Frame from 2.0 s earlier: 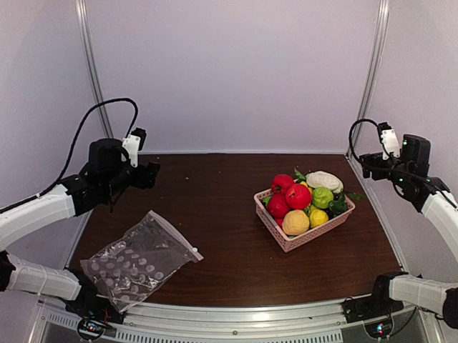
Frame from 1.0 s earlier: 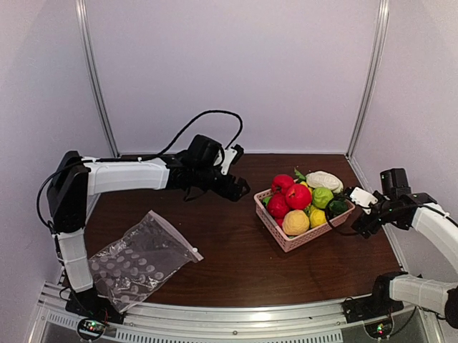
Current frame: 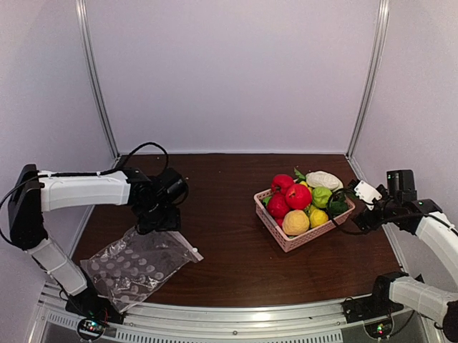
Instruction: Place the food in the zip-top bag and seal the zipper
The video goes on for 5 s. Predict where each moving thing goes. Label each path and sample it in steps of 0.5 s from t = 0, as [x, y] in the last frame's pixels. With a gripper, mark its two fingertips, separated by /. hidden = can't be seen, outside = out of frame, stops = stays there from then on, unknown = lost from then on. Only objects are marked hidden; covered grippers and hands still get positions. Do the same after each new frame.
clear dotted zip-top bag: [140, 260] [138, 256] [170, 229] [191, 202] [198, 190] [198, 192] [199, 190] [213, 179] [217, 176] stops
robot's left gripper: [153, 228]/[175, 227] [168, 235]/[176, 232] [208, 213]/[208, 213] [219, 189]/[219, 189] [224, 176]/[225, 176] [224, 179]/[224, 179] [219, 177]/[219, 178] [199, 174]/[213, 173] [216, 175]/[236, 175] [216, 173]/[233, 172] [217, 172]/[217, 172]
robot's right gripper: [351, 219]/[370, 197] [345, 219]/[364, 197] [344, 200]/[361, 178] [293, 170]/[305, 160] [240, 167]/[250, 162] [230, 168]/[237, 166] [231, 170]/[231, 170] [244, 165]/[244, 165] [239, 162]/[240, 162] [237, 161]/[237, 161] [241, 161]/[241, 161]

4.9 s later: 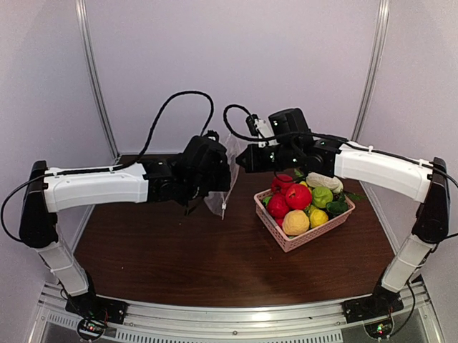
clear dotted zip-top bag: [217, 174] [211, 172] [202, 177] [209, 179] [213, 182] [218, 180] [208, 180] [200, 177] [207, 178] [210, 179] [210, 181]
bright red apple: [298, 197] [298, 197] [298, 197] [298, 197] [300, 194] [263, 170] [247, 163] [228, 165] [200, 182] [186, 190] [185, 189]
robot's left gripper: [220, 171]/[223, 171] [192, 163]/[192, 163] [200, 173]/[200, 173] [210, 181]/[211, 181] [215, 183]/[215, 183] [227, 176]/[227, 176] [226, 167]/[227, 167] [223, 157]/[223, 157] [212, 165]/[212, 165] [215, 174]/[215, 174] [214, 175]/[214, 175]
robot's right gripper: [239, 160]/[239, 160] [244, 163]/[250, 161] [291, 168]/[305, 148] [294, 201]/[304, 180] [298, 199]/[304, 185] [268, 173]/[269, 159] [243, 164]/[249, 154] [222, 166]/[232, 151] [260, 146]/[270, 127] [326, 196]/[335, 179] [332, 210]/[339, 194]

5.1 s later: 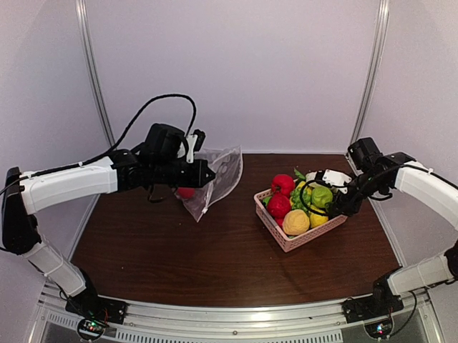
clear dotted zip-top bag: [210, 181] [210, 181] [211, 181] [214, 178] [218, 174] [221, 171] [219, 170] [218, 172] [218, 174] stops
bright red apple: [185, 189] [185, 189] [185, 189] [191, 188] [199, 187] [204, 190] [201, 190] [199, 188] stops
dark green cucumber: [338, 206] [336, 206] [329, 183] [285, 161] [240, 146] [230, 172] [213, 193] stops
robot's left gripper: [213, 176]/[213, 176] [213, 176]/[213, 176] [216, 176]/[217, 176] [224, 170]/[225, 170] [224, 163]/[224, 163] [223, 159]/[224, 159] [221, 159]/[221, 159] [220, 163]/[220, 163] [220, 167]/[220, 167] stops
robot's right gripper: [332, 211]/[339, 195] [329, 211]/[333, 201] [332, 186]/[336, 176] [272, 136]/[273, 130] [247, 136]/[249, 130] [233, 152]/[242, 138] [291, 146]/[302, 132] [318, 194]/[328, 180] [318, 203]/[328, 188] [322, 196]/[328, 187] [310, 180]/[317, 168]

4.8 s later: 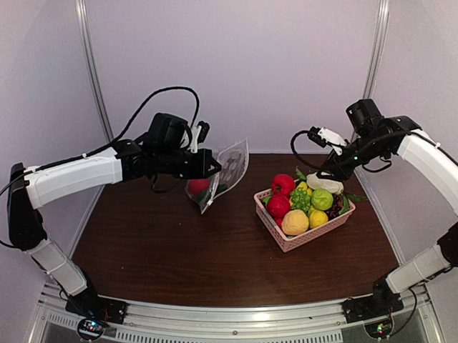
clear dotted zip-top bag: [218, 176] [218, 176] [218, 176] [218, 177] [217, 179] [213, 181] [207, 187] [205, 186] [207, 188] [208, 190] [210, 192]
bright red apple: [198, 185] [198, 185] [198, 185] [198, 184] [198, 183] [198, 197] [188, 211] stops
dark green cucumber: [213, 191] [213, 191] [213, 192] [212, 192] [212, 193] [209, 204] [201, 215] [200, 217] [199, 218] stops
red apple with stem: [283, 185] [283, 185] [283, 185] [283, 169] [259, 160] [237, 168] [229, 178] [202, 190] [196, 193] [197, 194] [200, 196]
yellow-orange peach: [296, 223] [296, 223] [296, 223] [296, 223] [296, 223] [296, 223] [296, 223] [296, 223] [295, 223] [297, 217] [282, 181]
robot's left gripper: [220, 168]/[220, 168] [220, 169]/[220, 169] [221, 170]/[221, 170] [220, 170]/[221, 170] [222, 173]/[223, 173] [219, 161]/[219, 161] [218, 159]/[218, 159] [216, 159]/[216, 159] [216, 164]/[217, 164] [216, 167]/[216, 166] [219, 171]/[220, 171]
robot's right gripper: [318, 176]/[323, 169] [305, 197]/[313, 183] [280, 188]/[292, 174] [279, 185]/[288, 177] [256, 172]/[259, 157] [237, 179]/[243, 165] [227, 166]/[239, 144] [277, 191]/[285, 166] [298, 232]/[303, 206] [296, 226]/[300, 207] [291, 187]/[294, 166]

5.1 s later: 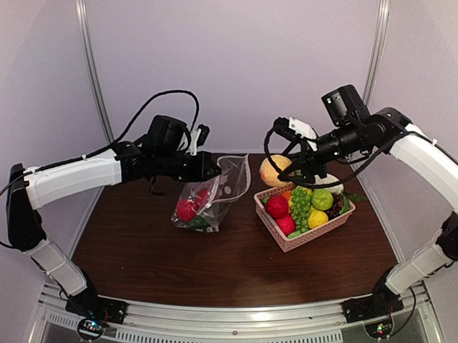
clear dotted zip-top bag: [211, 193] [207, 191] [202, 198] [206, 189] [209, 188] [210, 190] [211, 191] [212, 193] [209, 198] [206, 187] [218, 193]
bright red apple: [186, 210] [186, 211] [191, 229] [195, 218] [197, 213] [198, 213] [198, 214] [198, 216] [196, 226] [194, 224] [200, 215]
dark green cucumber: [198, 221] [201, 218] [210, 222] [213, 214] [215, 213] [216, 214] [216, 215] [217, 217] [215, 225] [212, 220] [219, 218]
red apple with stem: [201, 197] [202, 197] [193, 207] [193, 199] [193, 194] [193, 193] [194, 192] [195, 193] [191, 203] [190, 199] [205, 195]
yellow-orange peach: [276, 171] [236, 167] [220, 175] [214, 181] [212, 189] [213, 192] [213, 194] [214, 197] [209, 207] [204, 203] [219, 201]
dark red round fruit: [277, 207] [277, 207] [277, 207] [277, 207] [277, 207] [275, 201] [264, 167] [239, 163] [218, 179] [208, 179] [224, 181]
robot's left gripper: [220, 172]/[220, 172] [218, 162]/[219, 162] [215, 158]/[215, 157] [197, 141]/[197, 141] [208, 162]/[208, 162] [208, 163]/[208, 163] [210, 163]/[211, 163] [213, 164]/[213, 164] [211, 159]/[211, 158] [199, 140]/[200, 140] [215, 172]/[215, 172]
robot's right gripper: [280, 178]/[283, 158] [234, 171]/[238, 157] [222, 175]/[234, 157] [276, 149]/[290, 128] [280, 206]/[290, 183] [273, 211]/[280, 194] [270, 176]/[275, 159] [229, 161]/[232, 145] [223, 171]/[232, 152] [265, 139]/[277, 116] [304, 182]/[318, 166]

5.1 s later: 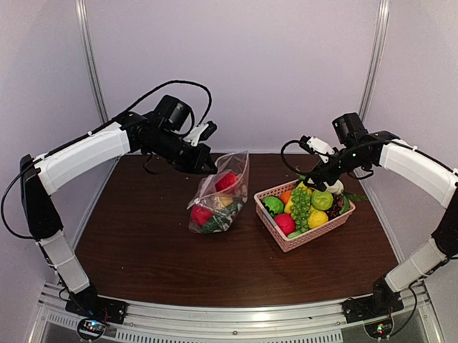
clear dotted zip-top bag: [220, 194] [220, 195] [220, 196] [220, 196] [220, 196] [220, 195] [220, 196] [220, 205] [218, 213] [220, 205] [210, 162]
bright red apple: [201, 214] [201, 215] [201, 215] [201, 215] [200, 215] [200, 214] [200, 214] [203, 228] [203, 237] [203, 235] [193, 195]
dark green cucumber: [220, 218] [221, 218] [221, 219] [221, 219] [220, 219] [220, 219] [220, 219] [223, 231] [224, 239] [225, 235] [212, 195]
red apple with stem: [207, 194] [207, 195] [207, 196] [207, 196] [207, 196] [207, 196] [207, 196] [202, 205] [196, 212] [199, 210] [196, 174]
yellow-orange peach: [222, 201] [222, 201] [222, 202] [222, 202] [222, 202] [222, 202] [220, 202] [218, 213] [214, 219] [215, 218] [205, 180]
dark red round fruit: [226, 182] [226, 183] [227, 183] [227, 184] [226, 184] [229, 184] [228, 183] [228, 191] [227, 198] [225, 197] [225, 161]
white radish with green leaves: [320, 182] [320, 183] [320, 183] [321, 183] [319, 177] [287, 141] [245, 164] [248, 176] [249, 178] [241, 181] [219, 140]
robot's left gripper: [216, 172]/[216, 172] [217, 174]/[217, 174] [217, 176]/[217, 176] [216, 178]/[216, 178] [216, 178]/[216, 178] [221, 169]/[221, 169] [224, 164]/[224, 164] [229, 164]/[229, 164] [242, 178]/[243, 177] [236, 169]/[236, 169] [209, 125]/[209, 125]
robot's right gripper: [305, 183]/[319, 167] [314, 194]/[327, 176] [310, 185]/[324, 171] [313, 188]/[323, 177] [314, 177]/[322, 169] [288, 144]/[293, 135] [247, 166]/[250, 157] [246, 178]/[252, 170] [238, 175]/[251, 171] [241, 161]/[259, 156] [310, 166]/[324, 151]

